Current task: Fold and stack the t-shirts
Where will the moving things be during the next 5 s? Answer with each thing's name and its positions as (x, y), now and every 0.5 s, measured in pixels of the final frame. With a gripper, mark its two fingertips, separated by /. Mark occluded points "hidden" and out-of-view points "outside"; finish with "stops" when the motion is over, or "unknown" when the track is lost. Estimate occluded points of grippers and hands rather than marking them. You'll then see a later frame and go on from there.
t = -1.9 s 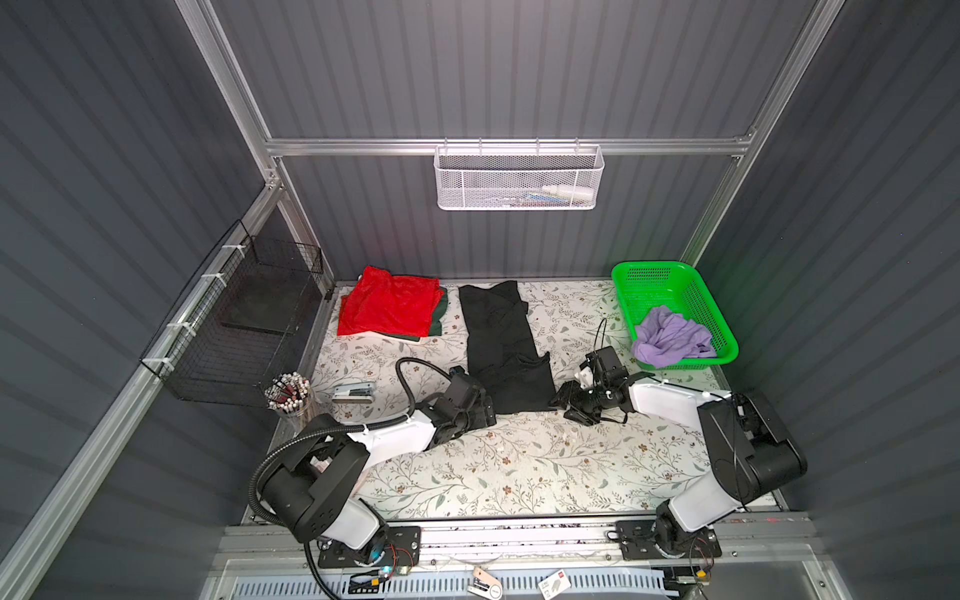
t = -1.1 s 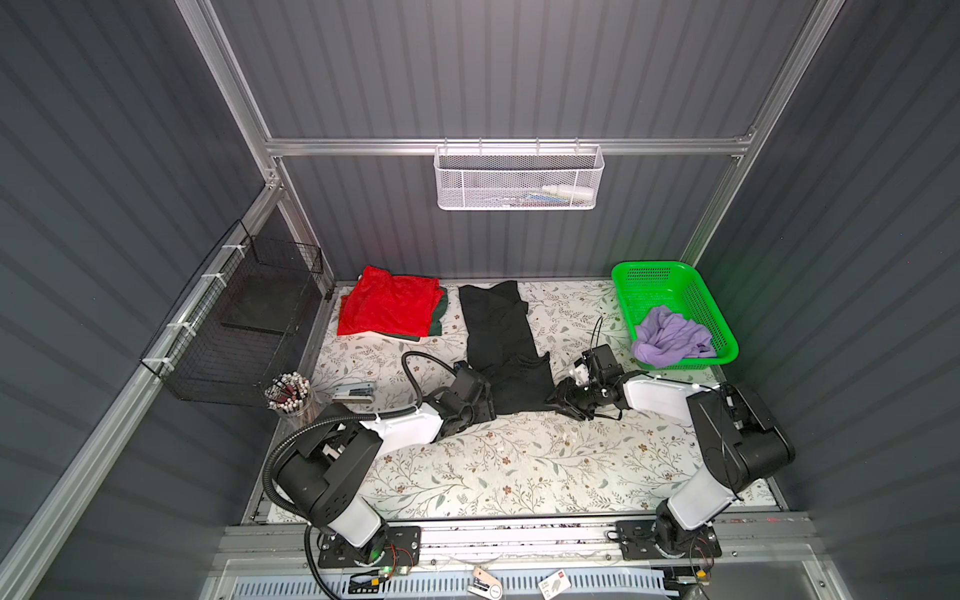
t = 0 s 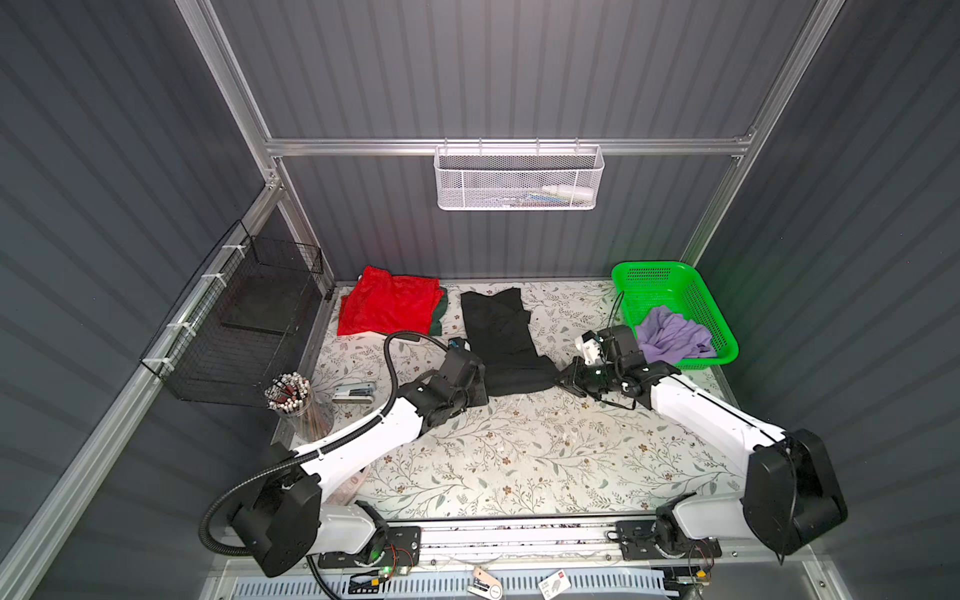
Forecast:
black t-shirt: (502, 345) (506, 346) (511, 354) (522, 375) (519, 375) (518, 367) (516, 366) (517, 366) (518, 366) (517, 364) (502, 349)
robot's left gripper: (479, 385)/(480, 385) (473, 374)/(474, 374) (472, 377)/(473, 377) (482, 385)/(484, 385) (479, 363)/(480, 363) (485, 339)/(488, 339) (460, 326)/(492, 321) (465, 351)/(491, 348) (477, 350)/(499, 346) (490, 348)/(490, 348) (475, 326)/(476, 326)
robot's right gripper: (553, 381)/(553, 382) (557, 370)/(558, 370) (562, 369)/(562, 369) (567, 371)/(568, 371) (558, 357)/(558, 357) (549, 336)/(555, 340) (549, 330)/(573, 344) (558, 352)/(584, 365) (560, 357)/(585, 371) stops

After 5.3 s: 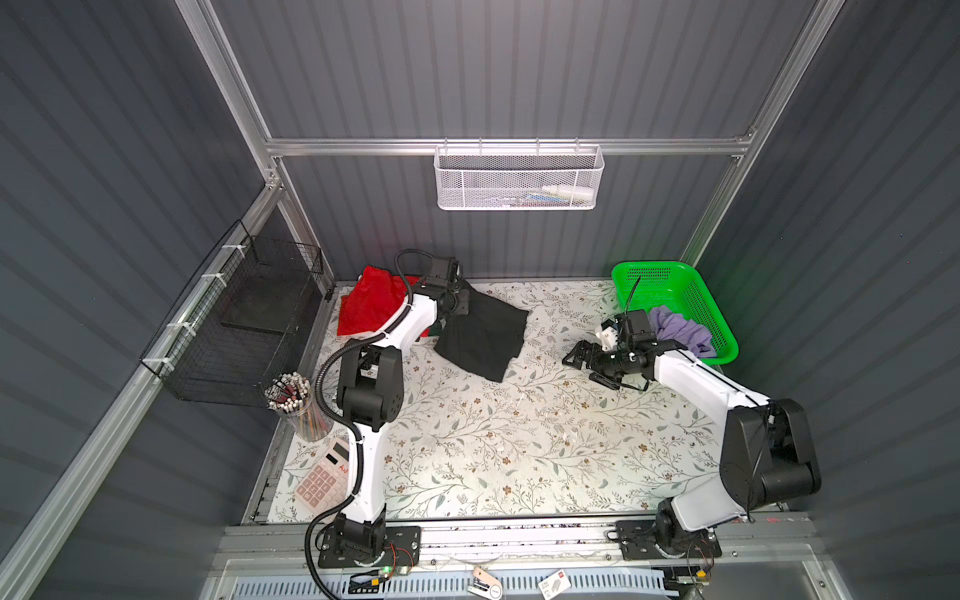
black t-shirt: (482, 331) (467, 313) (458, 305) (458, 314) (468, 335) (474, 370) (471, 386) (466, 389) stops
robot's left gripper: (460, 303)/(461, 303) (442, 269)/(443, 269) (432, 254)/(433, 254) (441, 269)/(441, 269) (461, 309)/(462, 309) (462, 351)/(463, 351) (449, 387)/(450, 386) (433, 386)/(434, 386) (429, 387)/(430, 387) stops
robot's right gripper: (564, 362)/(588, 377) (564, 362)/(589, 377) (564, 362)/(589, 377) (539, 324)/(563, 337) (527, 332)/(550, 345) (532, 347)/(555, 357) (499, 375)/(523, 376) (493, 366)/(512, 363) (472, 375)/(487, 359) (476, 390)/(494, 366) (475, 390)/(491, 359)

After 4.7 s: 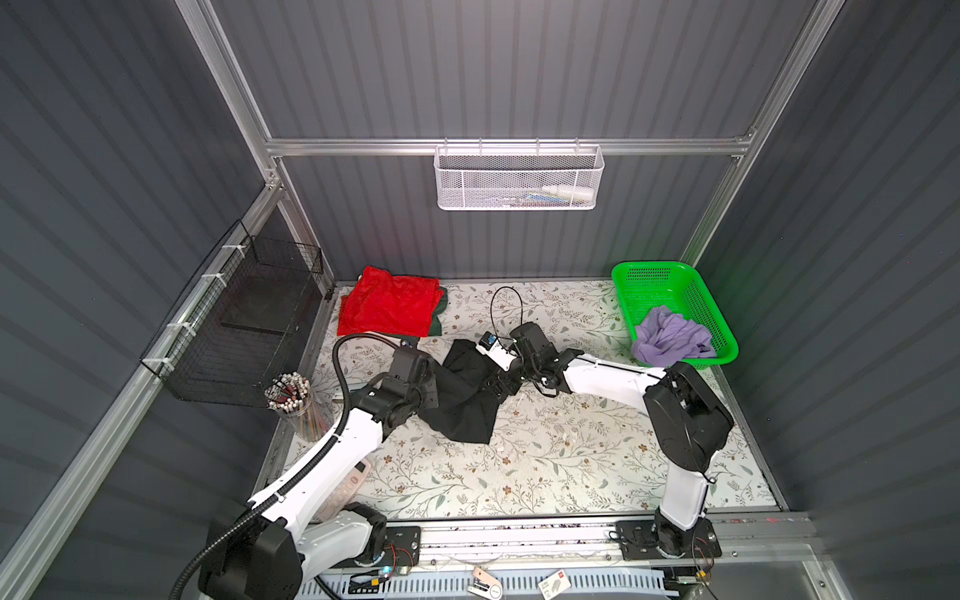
robot's left gripper: (425, 387)/(426, 387) (423, 385)/(425, 385) (421, 383)/(422, 383) (418, 382)/(419, 382) (413, 380)/(414, 380) (416, 378)/(418, 378) (428, 378)/(429, 378) (429, 374)/(430, 374) (440, 362)/(441, 362) (449, 347)/(456, 346) (424, 335)/(457, 335)
robot's right gripper: (480, 388)/(498, 362) (474, 399)/(487, 366) (465, 389)/(477, 358) (466, 385)/(473, 363) (464, 377)/(466, 369) (473, 377)/(473, 376) (481, 409)/(481, 408) (473, 419)/(473, 417) (486, 399)/(487, 398) (498, 382)/(501, 381) (516, 364)/(531, 361)

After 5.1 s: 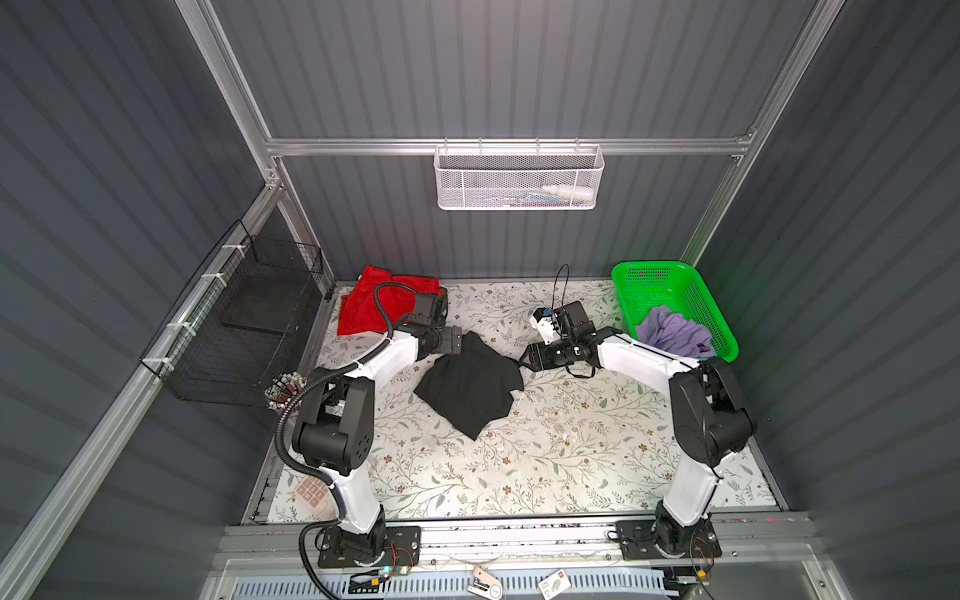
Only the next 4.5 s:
black t-shirt: (470, 384) (470, 384) (473, 376) (475, 367) (450, 315) (401, 297) (383, 297) (370, 298) stops
robot's left gripper: (425, 340)/(458, 341) (440, 362)/(470, 363) (457, 358)/(471, 358) (464, 341)/(466, 341) (443, 283)/(445, 283) (373, 259)/(375, 259) (356, 286)/(389, 282) (363, 311)/(399, 308) (363, 361)/(399, 356) (369, 366)/(403, 362)
robot's right gripper: (519, 363)/(535, 359) (523, 365)/(537, 363) (526, 367)/(540, 365) (541, 370)/(555, 370) (543, 376)/(557, 376) (544, 375)/(557, 374) (543, 376)/(561, 375) (581, 352)/(616, 352) (634, 366)/(673, 374) (633, 352)/(670, 359)

